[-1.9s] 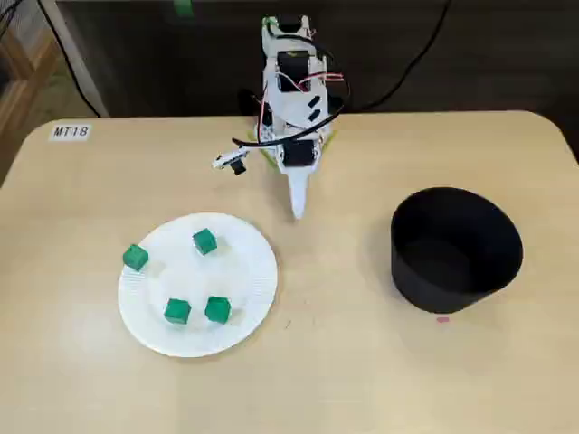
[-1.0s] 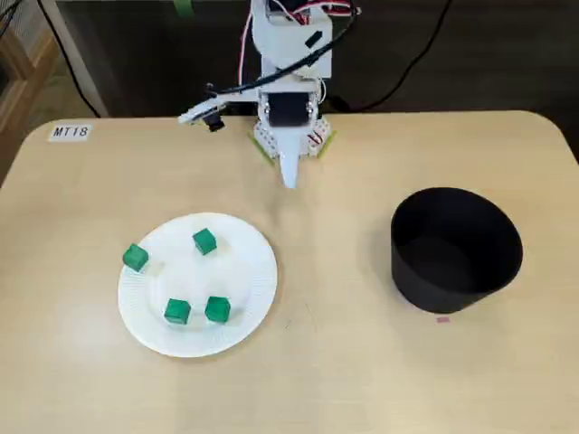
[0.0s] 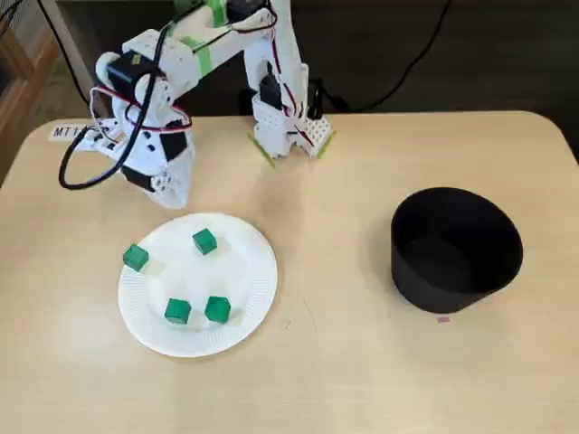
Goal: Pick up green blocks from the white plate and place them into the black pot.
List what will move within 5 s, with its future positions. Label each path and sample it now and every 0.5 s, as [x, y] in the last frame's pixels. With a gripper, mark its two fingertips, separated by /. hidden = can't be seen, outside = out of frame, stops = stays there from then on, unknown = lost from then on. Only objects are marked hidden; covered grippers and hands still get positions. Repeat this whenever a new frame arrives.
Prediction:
green block: [136, 258] [136, 258] [136, 258] [136, 258] [136, 258] [137, 258] [148, 262] [224, 254] [423, 212] [451, 218] [444, 261]
gripper: [180, 205]/[180, 205] [174, 218]/[144, 258] [163, 225]/[131, 270] [154, 232]/[125, 271] [152, 237]/[122, 273] [142, 248]/[129, 262] [146, 258]/[136, 268] [234, 267]/[228, 277] [434, 201]/[447, 206] [458, 219]/[472, 224] [452, 220]/[519, 243]

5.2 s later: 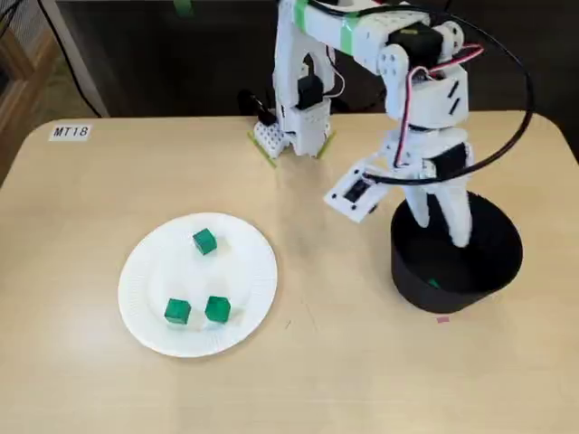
green block: [177, 311] [177, 311] [177, 311] [177, 311] [177, 311] [177, 311] [177, 311] [171, 295] [244, 253] [406, 195] [462, 200]
gripper: [424, 228]/[457, 245] [227, 221]/[227, 221] [196, 247]/[196, 247] [192, 251]/[183, 285] [188, 266]/[177, 311] [190, 273]/[179, 318] [188, 285]/[178, 321] [178, 293]/[174, 306] [224, 274]/[221, 284] [410, 196]/[422, 202] [464, 202]/[479, 208]

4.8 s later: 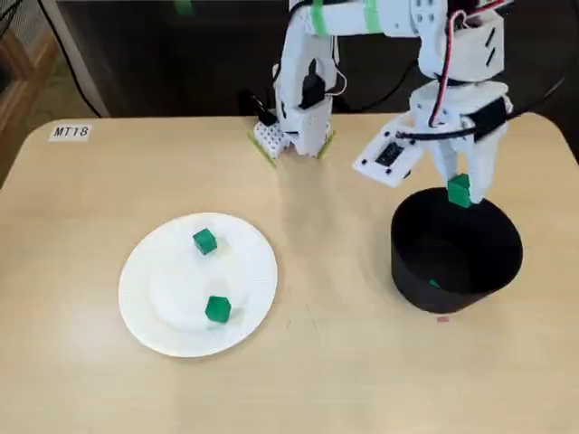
green block: [462, 190] [461, 215] [457, 271] [468, 270] stops
green block: [218, 309] [218, 309] [218, 309] [218, 309] [218, 309] [218, 309] [218, 309] [218, 309] [219, 308] [216, 306] [240, 285]
gripper: [459, 191]/[474, 196] [459, 214]/[473, 222] [452, 220]/[497, 244] [377, 214]/[377, 214] [241, 223]/[241, 223] [227, 262]/[227, 262] [230, 270]/[218, 306] [227, 288]/[215, 332] [218, 293]/[205, 339] [218, 300]/[214, 313] [212, 293]/[209, 305]

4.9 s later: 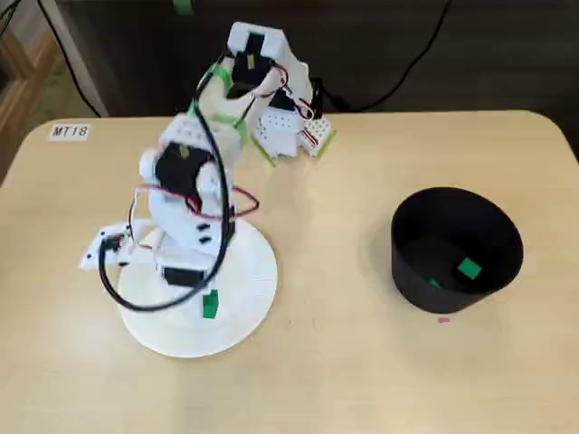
green block: [204, 304] [384, 212] [462, 214] [457, 237] [452, 260] [448, 278] stops
green block: hidden [204, 241] [204, 241] [204, 241] [204, 241] [204, 241] [204, 241] [204, 241] [194, 240] [177, 238] [160, 236]
gripper: [205, 299]/[201, 312] [374, 218]/[382, 221] [462, 220]/[476, 222] [453, 222]/[515, 235] [388, 213]/[388, 213] [270, 200]/[270, 200] [227, 192]/[227, 192] [222, 194]/[194, 221] [220, 211]/[194, 239] [216, 231]/[201, 245] [188, 244]/[177, 251]

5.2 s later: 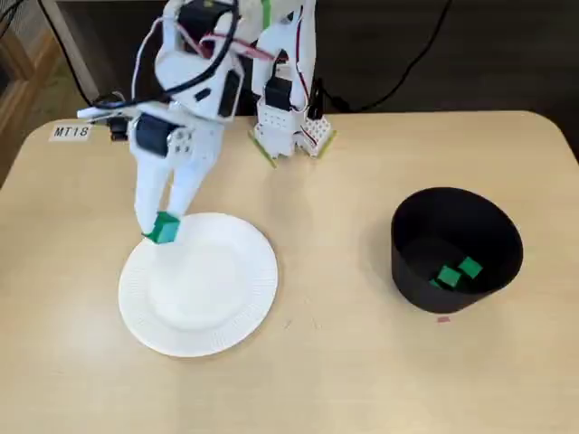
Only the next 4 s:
green block: [161, 228] [433, 165] [434, 212] [464, 205] [431, 256] [418, 252] stops
gripper: [166, 231]/[152, 234] [423, 175]/[431, 166] [435, 216]/[444, 214] [462, 208]/[474, 206] [459, 203]/[517, 192] [319, 184]/[319, 184] [301, 213]/[301, 213] [295, 221]/[295, 221] [296, 222]/[296, 222]

